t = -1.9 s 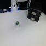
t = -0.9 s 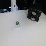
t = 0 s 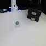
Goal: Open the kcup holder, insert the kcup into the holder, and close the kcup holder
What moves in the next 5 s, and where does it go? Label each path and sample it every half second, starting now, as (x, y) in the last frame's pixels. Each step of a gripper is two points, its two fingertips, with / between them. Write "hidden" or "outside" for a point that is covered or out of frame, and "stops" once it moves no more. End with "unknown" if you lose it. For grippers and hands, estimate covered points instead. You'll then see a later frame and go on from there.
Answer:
black k-cup holder drawer with grey handle: (34, 12) (34, 12) (34, 12) (34, 12) (34, 12) (34, 12) (34, 12) (34, 12) (34, 13) (34, 14) (34, 14)
robot gripper with teal finger pads: (31, 3)/(38, 5) (32, 6)/(39, 8) (32, 9)/(38, 11) (32, 12)/(37, 14) (31, 13)/(37, 15) (31, 14)/(36, 16) (31, 14)/(36, 16) (32, 14)/(36, 16) (31, 15)/(36, 17) (31, 16)/(35, 18) (30, 18)/(35, 20)

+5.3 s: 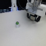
black k-cup holder drawer with grey handle: (34, 15) (34, 16) (33, 17) stops
robot gripper with teal finger pads: (30, 19)/(35, 21) (29, 20)/(35, 23) (29, 21)/(34, 24) (28, 21)/(34, 24) (27, 19)/(33, 23) (26, 17)/(30, 23) (23, 17)/(26, 24) (20, 17)/(22, 25) (19, 21)/(20, 27) (18, 22)/(19, 29) (18, 20)/(19, 27)

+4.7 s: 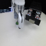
white k-cup with green lid: (17, 25) (17, 25) (17, 25) hidden hidden hidden (19, 21) (23, 15) (26, 11) (30, 10) (31, 10)
robot gripper with teal finger pads: (18, 22)/(20, 29) (18, 20)/(19, 26) (18, 20)/(19, 27) (17, 22)/(18, 28) (17, 24)/(18, 29) (18, 23)/(18, 27) (18, 21)/(19, 24) (22, 15)/(23, 18) (25, 11)/(28, 13) (28, 10)/(31, 12) (29, 10)/(33, 12)

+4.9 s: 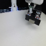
white k-cup with green lid: (31, 10) (31, 10) (33, 9) (34, 10) (34, 12) (35, 11) (34, 12) (34, 13) (33, 14) (33, 15) (33, 15)
robot gripper with teal finger pads: (29, 10)/(33, 12) (29, 10)/(32, 12) (31, 10)/(35, 11) (32, 10)/(36, 11) (32, 12)/(36, 13) (33, 11)/(36, 12) (32, 12)/(36, 13) (32, 13)/(35, 14) (32, 13)/(35, 14) (31, 12)/(37, 15) (31, 10)/(38, 12)

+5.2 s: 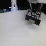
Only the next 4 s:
black k-cup holder drawer with grey handle: (33, 17) (33, 17) (33, 17) (33, 17) (33, 17) (33, 17) (34, 16) (34, 14) (34, 13)
robot gripper with teal finger pads: (31, 9)/(38, 11) (29, 11)/(36, 13) (27, 14)/(35, 16) (27, 18)/(35, 21) (28, 22)/(36, 24) (29, 23)/(36, 24) (30, 22)/(36, 22) (31, 19)/(36, 19) (32, 16)/(37, 16)

